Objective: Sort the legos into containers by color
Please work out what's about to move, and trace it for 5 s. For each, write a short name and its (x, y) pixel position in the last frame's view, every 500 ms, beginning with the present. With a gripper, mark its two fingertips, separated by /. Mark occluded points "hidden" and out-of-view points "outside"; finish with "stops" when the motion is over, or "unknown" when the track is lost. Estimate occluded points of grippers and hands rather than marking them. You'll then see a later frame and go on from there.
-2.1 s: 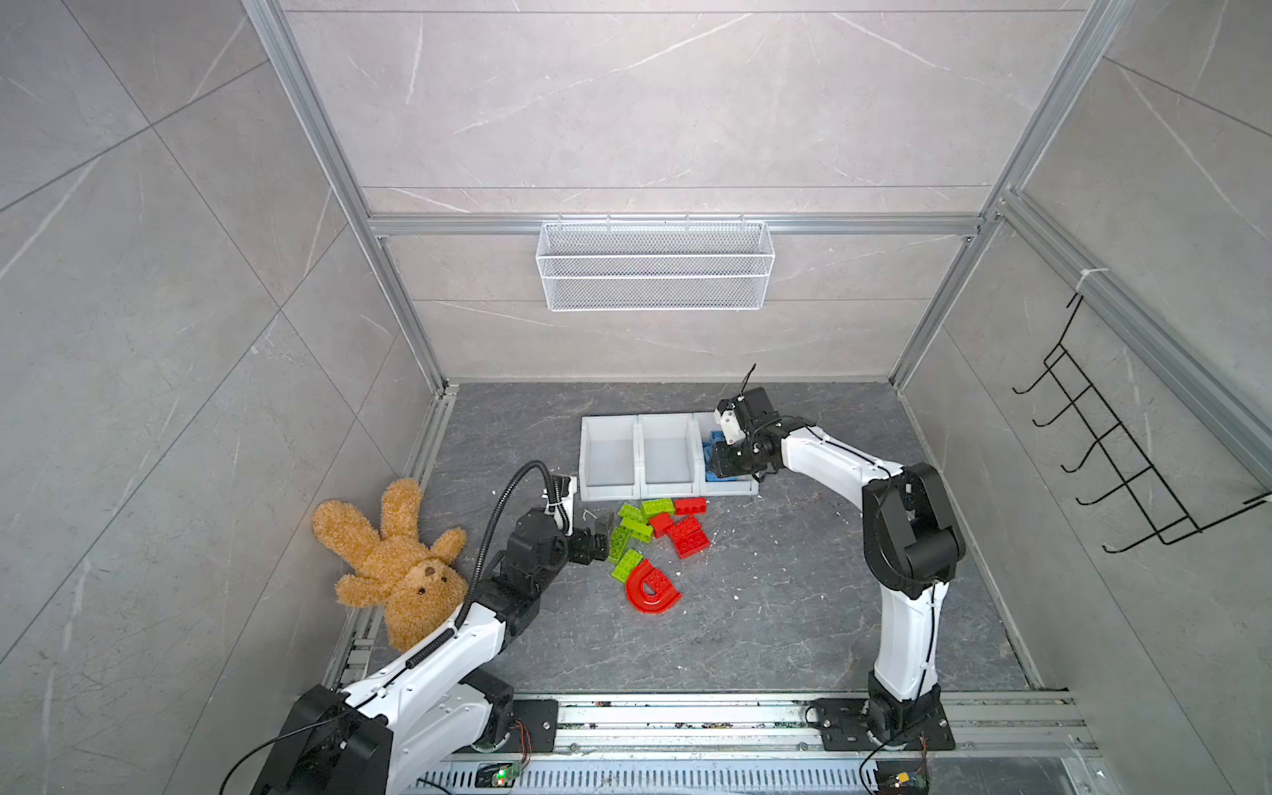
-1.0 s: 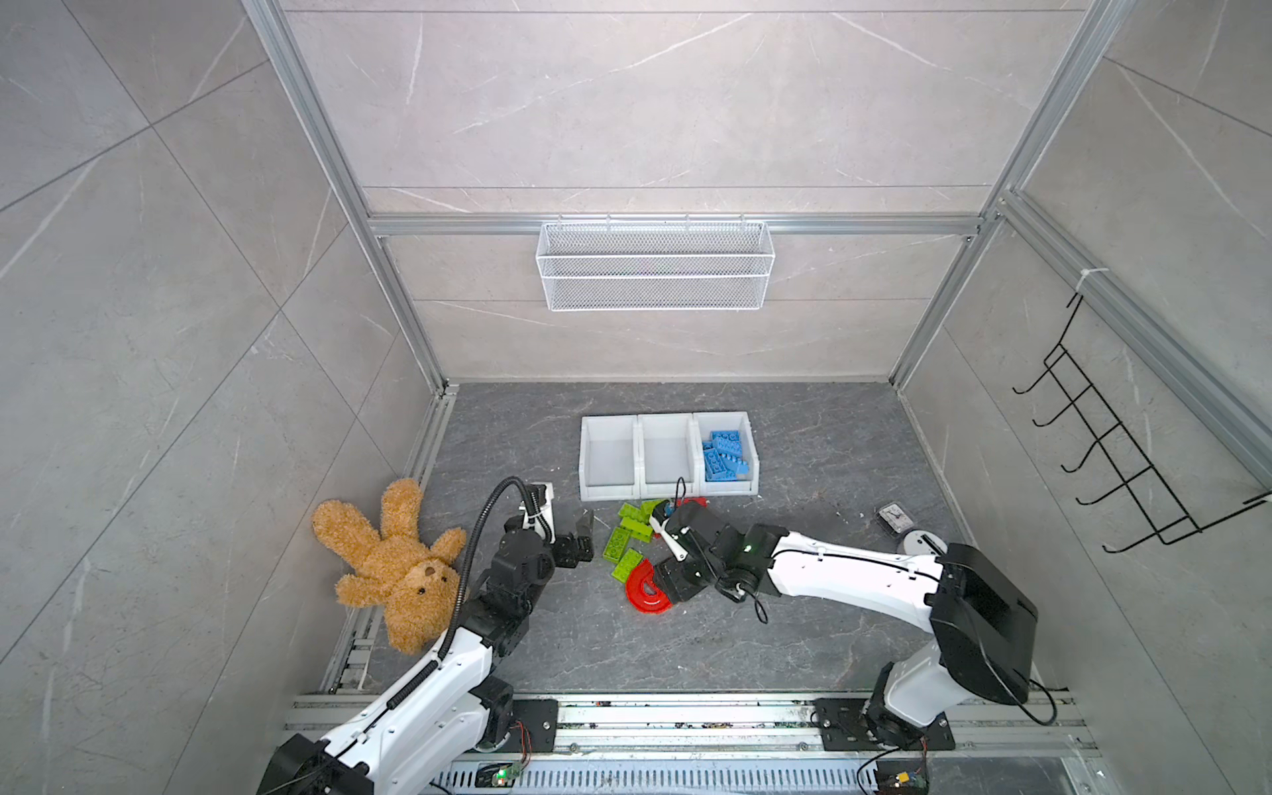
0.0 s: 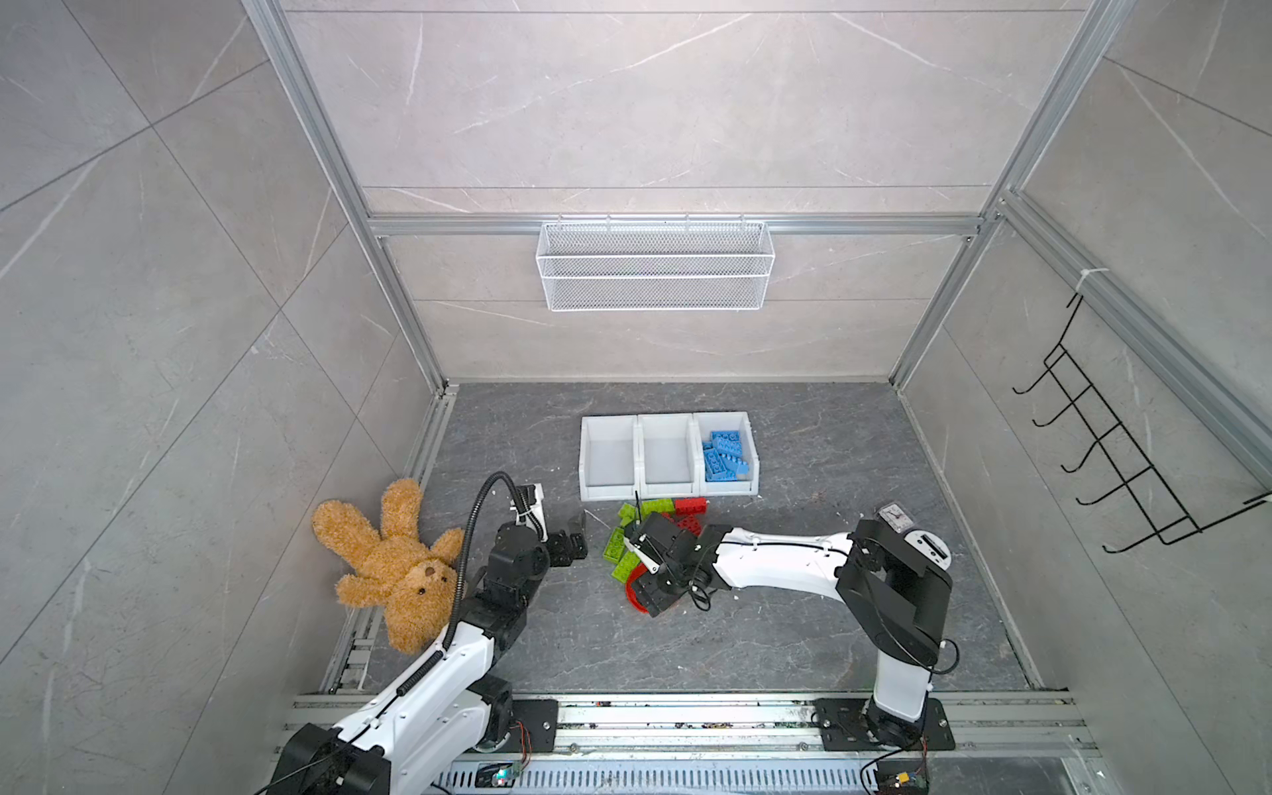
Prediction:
red arch lego: (652, 586) (652, 586) (654, 582) (662, 519) (665, 470) (666, 462) stops
right gripper: (650, 612)/(636, 588) (651, 607)/(640, 588) (656, 600)/(646, 584) (664, 539)/(654, 521) (664, 489)/(656, 472) (660, 475)/(653, 456) (666, 479)/(659, 457) (679, 529)/(669, 506) (684, 563)/(672, 538) stops

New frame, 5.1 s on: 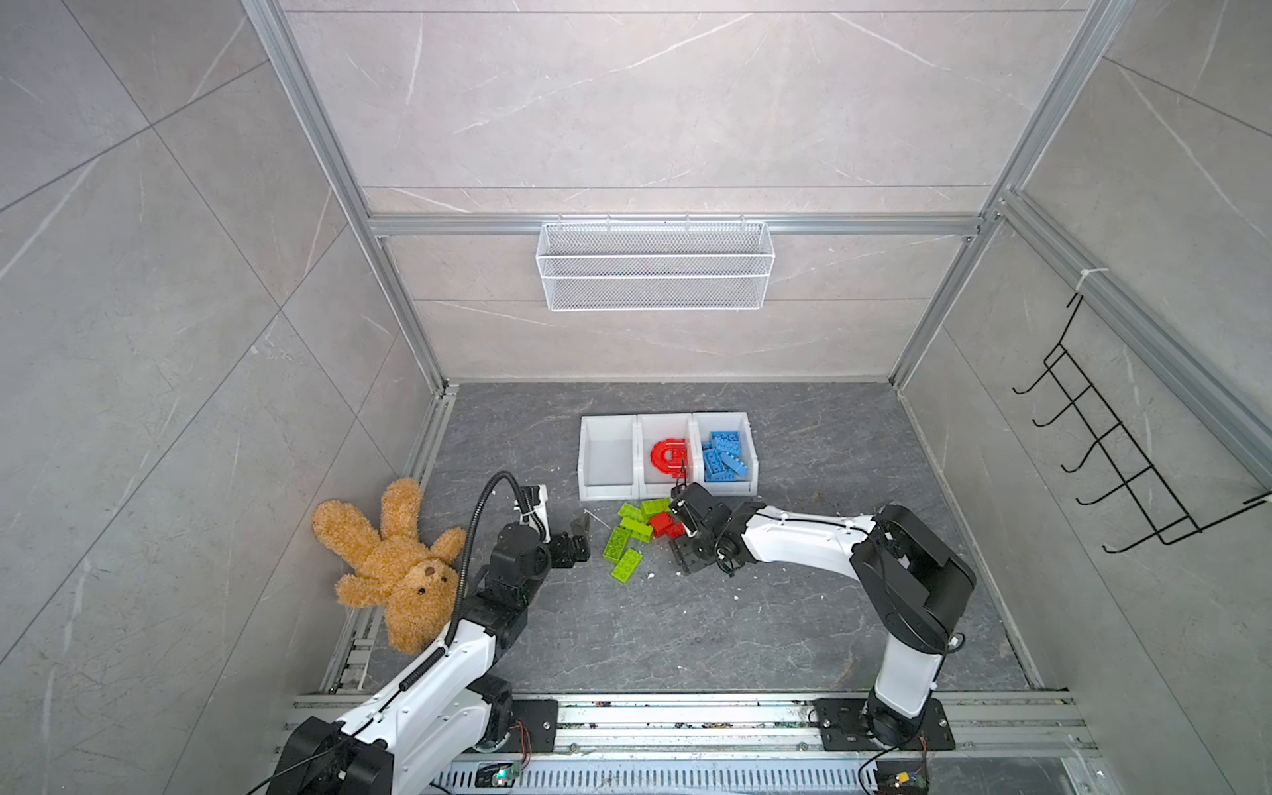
right gripper: (684, 568)/(674, 547) (689, 558)/(679, 536) (668, 514)/(659, 493) (660, 486)/(652, 466) (659, 484)/(651, 463) (658, 481)/(650, 460) (669, 514)/(658, 489) (681, 542)/(668, 514) (681, 550)/(667, 524) stops

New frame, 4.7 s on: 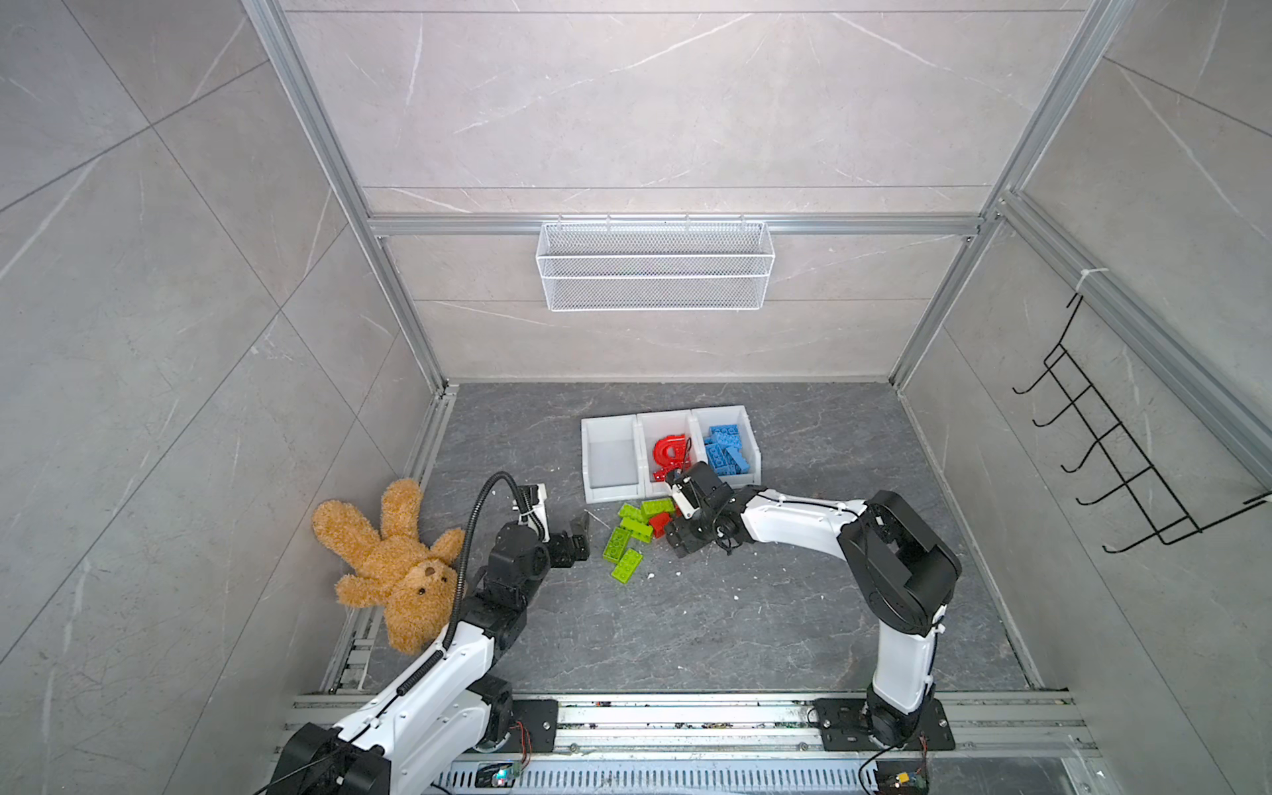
right gripper: (680, 555)/(666, 529) (680, 551)/(670, 531) (682, 542)/(671, 520) (667, 504)/(658, 483) (665, 486)/(657, 466) (662, 491)/(653, 469) (668, 499)/(658, 474) (689, 529)/(683, 499) (685, 526)/(679, 496) (679, 520)/(675, 492) (684, 543)/(675, 516)

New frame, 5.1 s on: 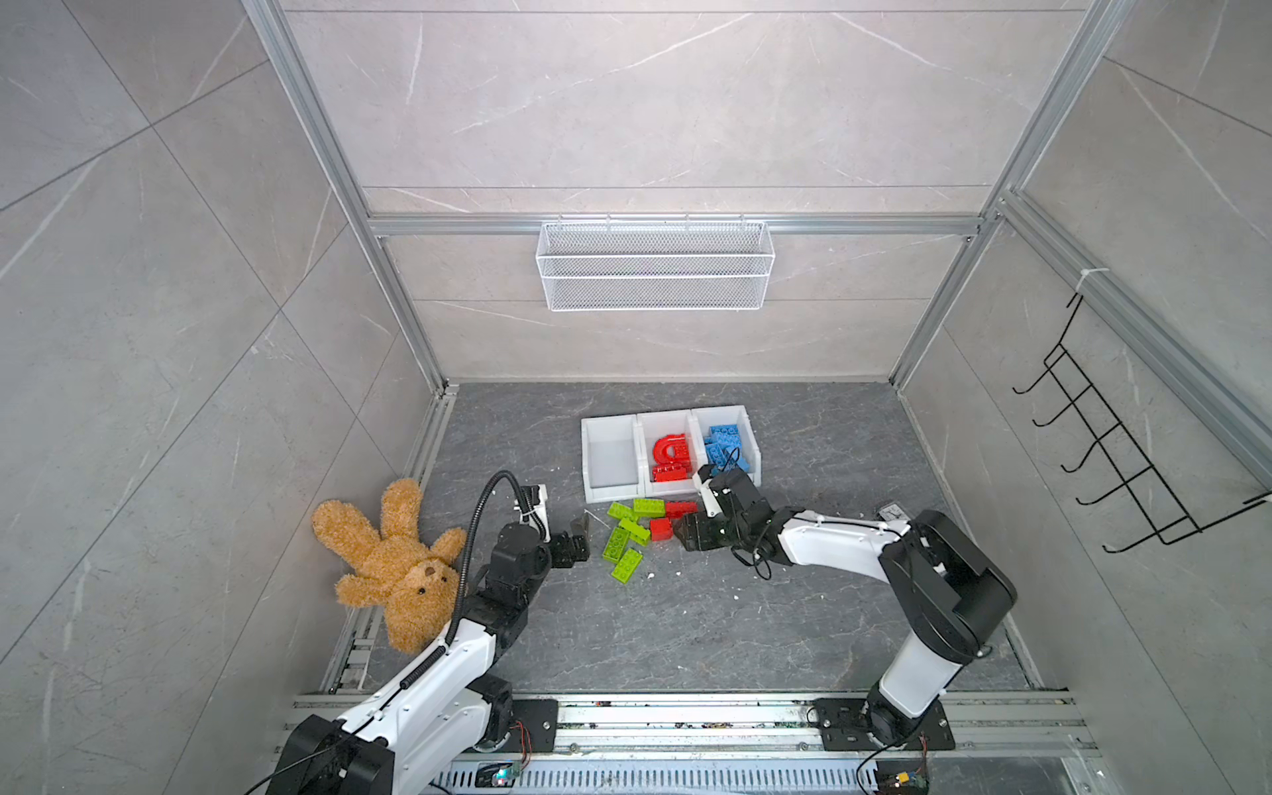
red lego brick: (680, 509) (680, 509) (681, 509) hidden hidden (688, 535) (688, 535) (688, 535) hidden (688, 535) (688, 535)
right gripper: (686, 549)/(676, 523) (687, 549)/(677, 521) (681, 532)/(673, 505) (674, 523)/(665, 498) (672, 530)/(662, 505) (681, 545)/(670, 520) (688, 557)/(674, 532) (690, 560)/(677, 535) (690, 554)/(678, 530) (675, 508)/(665, 483) (680, 534)/(667, 507)

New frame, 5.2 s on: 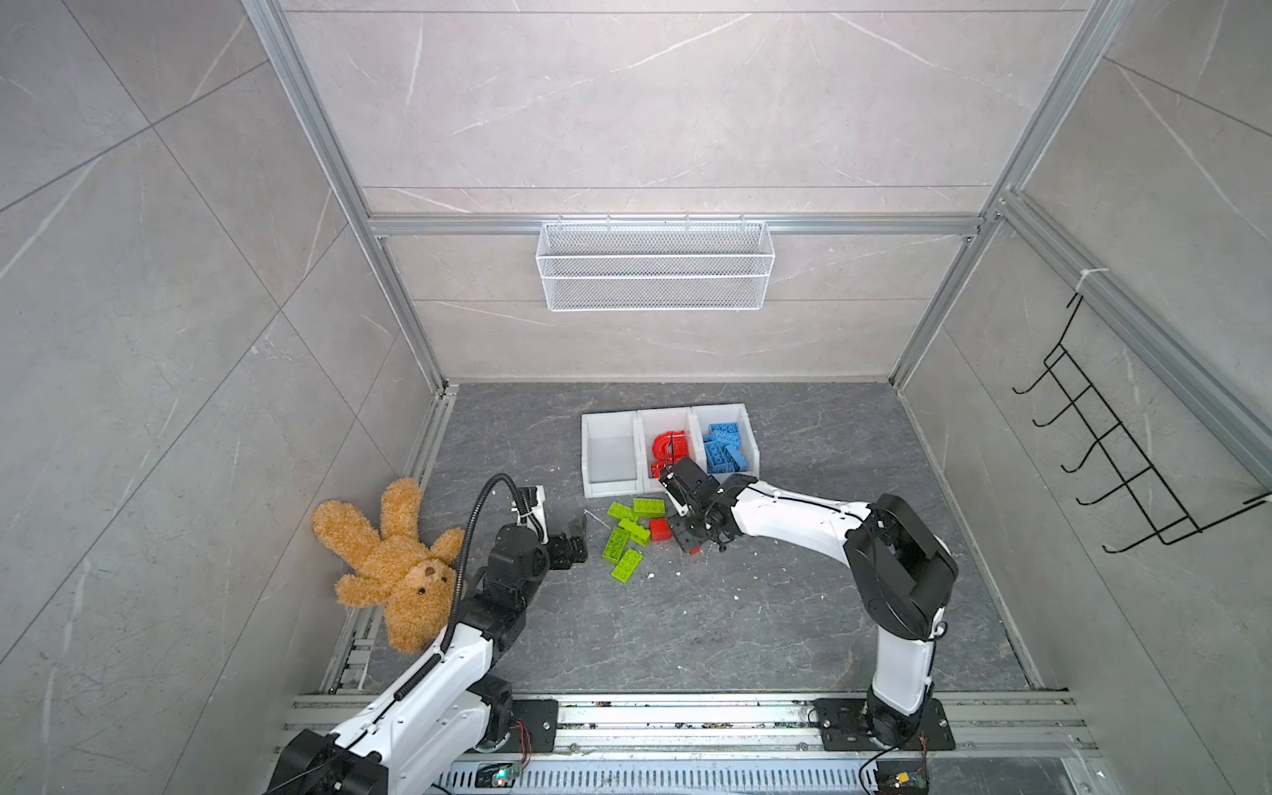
red lego brick: (688, 535) hidden hidden hidden hidden hidden (666, 443) stops
right gripper: (684, 551)/(670, 523) (682, 553)/(672, 531) (678, 513)/(668, 491) (669, 495)/(661, 473) (661, 478)/(655, 454) (662, 496)/(655, 472) (668, 539)/(660, 513) stops

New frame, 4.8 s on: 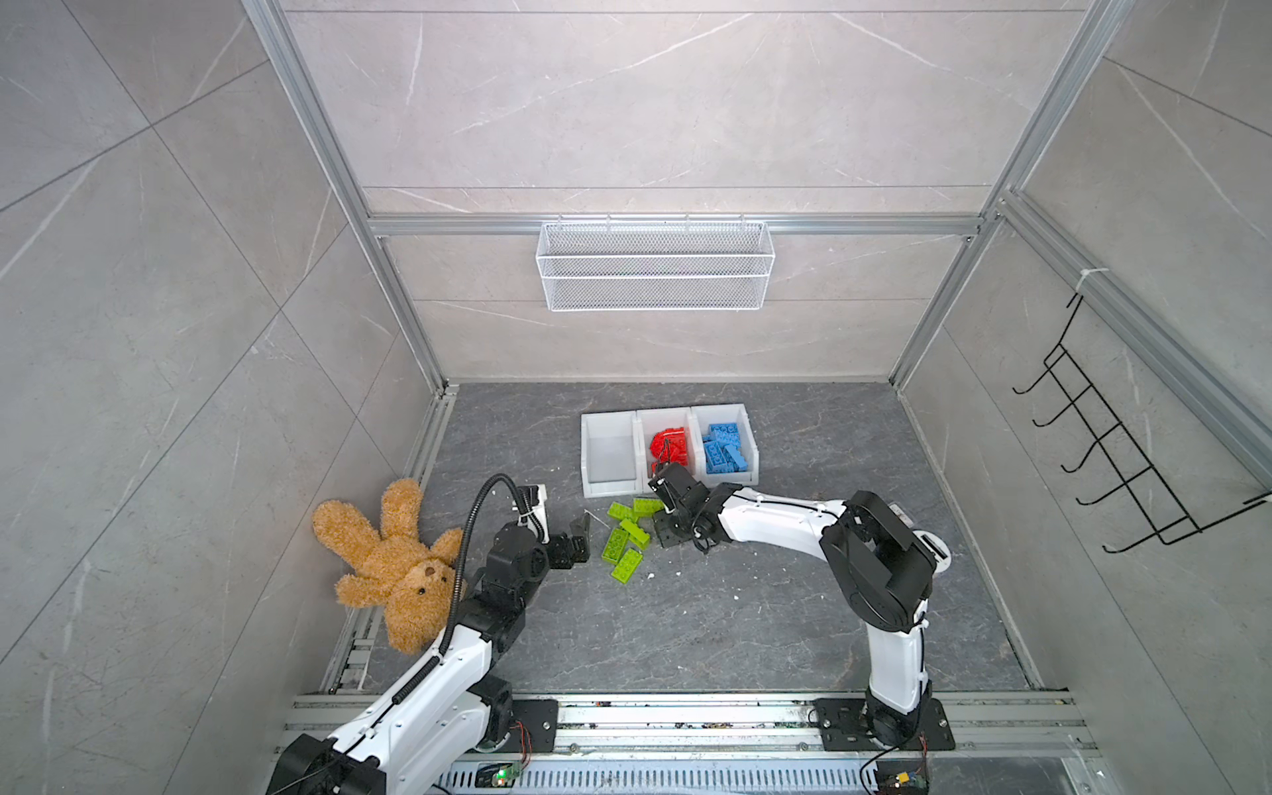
green lego brick: (634, 529) (634, 529) (634, 529) (634, 529) (634, 529) (634, 529) (634, 529) (634, 530) (628, 517) (614, 478) (606, 457)
right gripper: (662, 543)/(654, 521) (662, 508)/(654, 486) (660, 465)/(652, 443) (658, 479)/(649, 455) (654, 505)/(642, 481) (649, 533)/(634, 507) (644, 551)/(629, 524) (642, 550)/(629, 525) (637, 535)/(625, 513) (623, 498)/(612, 476) (614, 477)/(604, 455)

